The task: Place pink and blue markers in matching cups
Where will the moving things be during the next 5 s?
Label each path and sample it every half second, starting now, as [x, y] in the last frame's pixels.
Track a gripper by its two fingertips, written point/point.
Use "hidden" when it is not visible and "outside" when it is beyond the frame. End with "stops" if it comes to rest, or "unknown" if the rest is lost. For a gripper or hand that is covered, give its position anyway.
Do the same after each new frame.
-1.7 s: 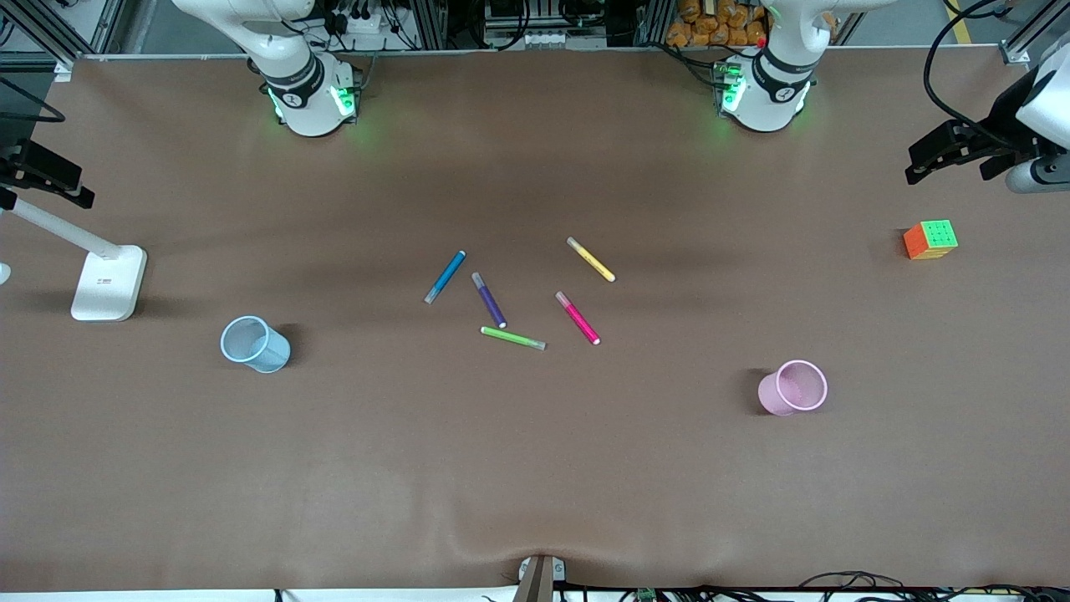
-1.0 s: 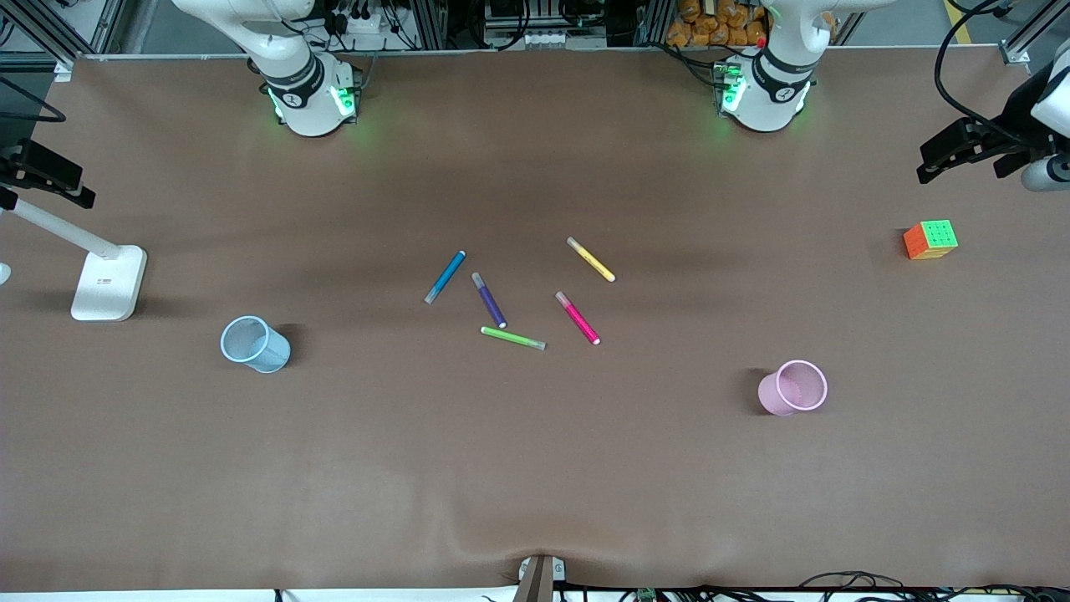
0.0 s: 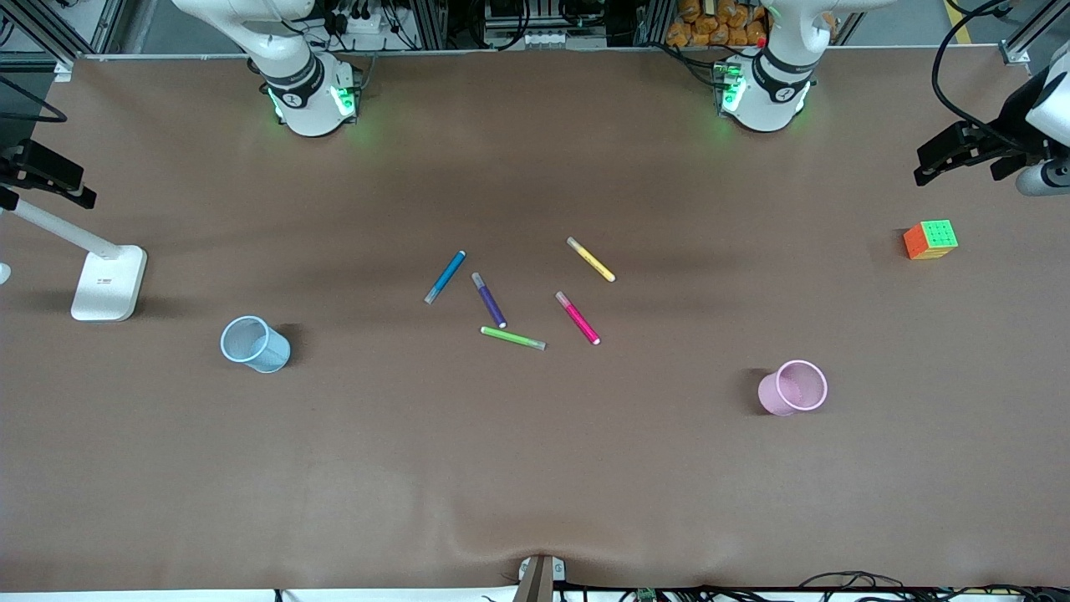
robot's left gripper: [921, 183]/[992, 176] [920, 185]/[991, 178] [919, 185]/[989, 179] [891, 195]/[960, 191] [807, 226]/[871, 217] [719, 255]/[775, 236] [629, 286]/[673, 260] [587, 301]/[622, 270] [570, 305]/[597, 282] [566, 308]/[587, 292] [566, 309]/[581, 298]
robot's right gripper: [20, 204]/[92, 202] [20, 204]/[92, 202] [20, 204]/[92, 202] [20, 204]/[92, 202] [20, 204]/[92, 202] [21, 205]/[93, 203] [22, 206]/[94, 204] [22, 206]/[94, 204] [25, 209]/[96, 208] [66, 255]/[128, 256] [85, 274]/[145, 274]

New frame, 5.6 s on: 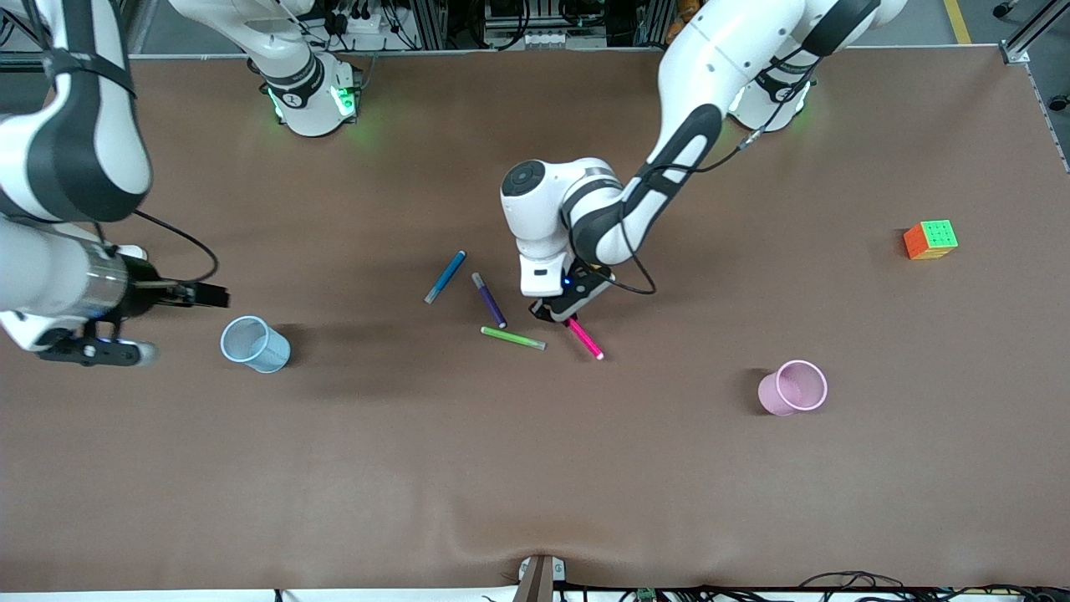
pink marker: [582, 333] [614, 349] [677, 349] [758, 344] [821, 343] [831, 348] [819, 358] [806, 367] [797, 374] stops
blue marker: [445, 276] [445, 276] [445, 276] [445, 276] [445, 276] [440, 279] [420, 290] [400, 301] [369, 317] [312, 343] [255, 369]
robot's left gripper: [566, 321]/[573, 316] [590, 338]/[596, 331] [659, 340]/[666, 333] [746, 326]/[752, 319] [820, 327]/[827, 321] [824, 340]/[828, 333] [806, 353]/[810, 347] [798, 366]/[801, 359] [794, 370]/[799, 355] [805, 386]/[821, 349] [826, 373]/[863, 343]
robot's right gripper: [166, 296]/[222, 299] [252, 295]/[302, 311] [349, 293]/[392, 314] [392, 294]/[421, 308] [402, 294]/[425, 306] [420, 293]/[437, 303] [430, 294]/[435, 297] [424, 312]/[429, 315] [333, 350]/[341, 352] [235, 396]/[244, 397] [203, 418]/[212, 417]

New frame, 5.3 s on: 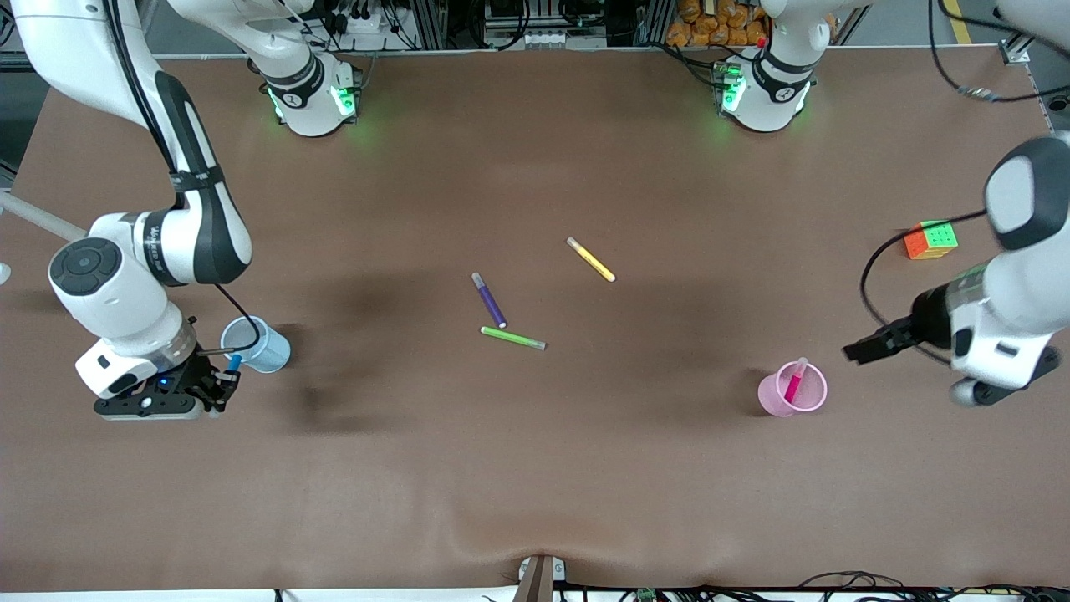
blue marker: [226, 383] [222, 375] [234, 361] [239, 354] [243, 352] stops
robot's left gripper: [852, 354]/[898, 329] [905, 294]/[967, 277] [941, 250]/[1011, 238] [951, 217]/[1021, 203] [947, 217]/[1017, 203] [946, 217]/[1016, 203] [945, 217]/[1015, 203] [941, 214]/[1011, 201] [923, 211]/[993, 200] [912, 207]/[983, 200] [911, 206]/[982, 200]
robot's right gripper: [210, 408]/[219, 408] [203, 395]/[212, 395] [218, 379]/[226, 378] [225, 372]/[233, 372] [226, 368]/[234, 367] [211, 365]/[248, 364] [161, 364]/[218, 365] [138, 338]/[196, 343] [75, 297]/[139, 303] [41, 253]/[98, 260] [49, 230]/[122, 235]

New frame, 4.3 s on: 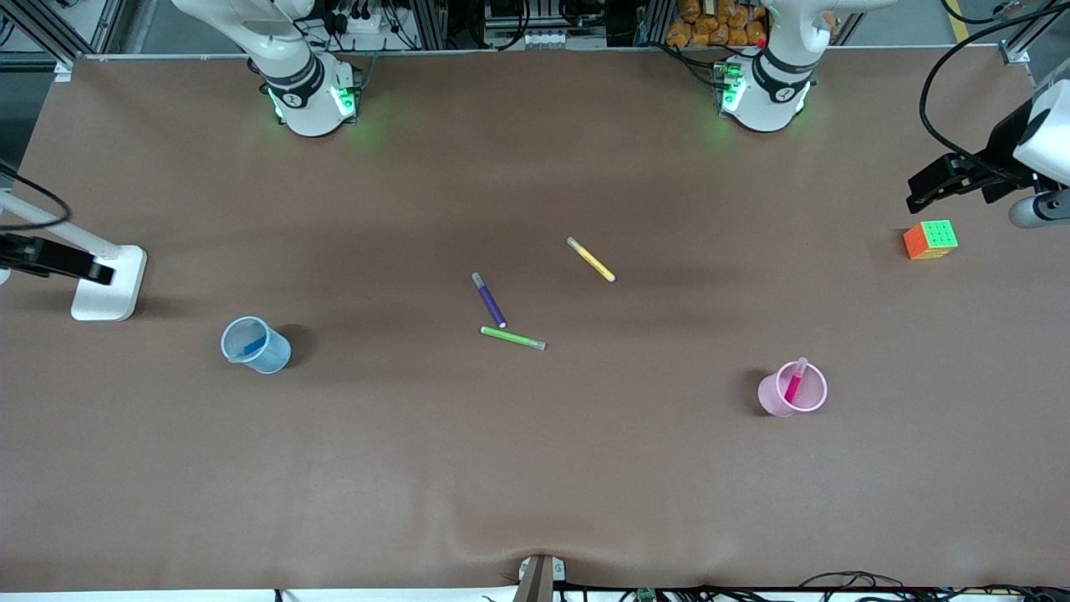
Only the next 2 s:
robot's left gripper: [914, 209]/[984, 199] [911, 206]/[983, 200] [909, 206]/[980, 200] [901, 202]/[974, 198] [892, 201]/[964, 198]
robot's right gripper: [52, 271]/[110, 278] [33, 234]/[103, 240] [23, 214]/[93, 218] [40, 209]/[106, 211] [48, 211]/[113, 212]

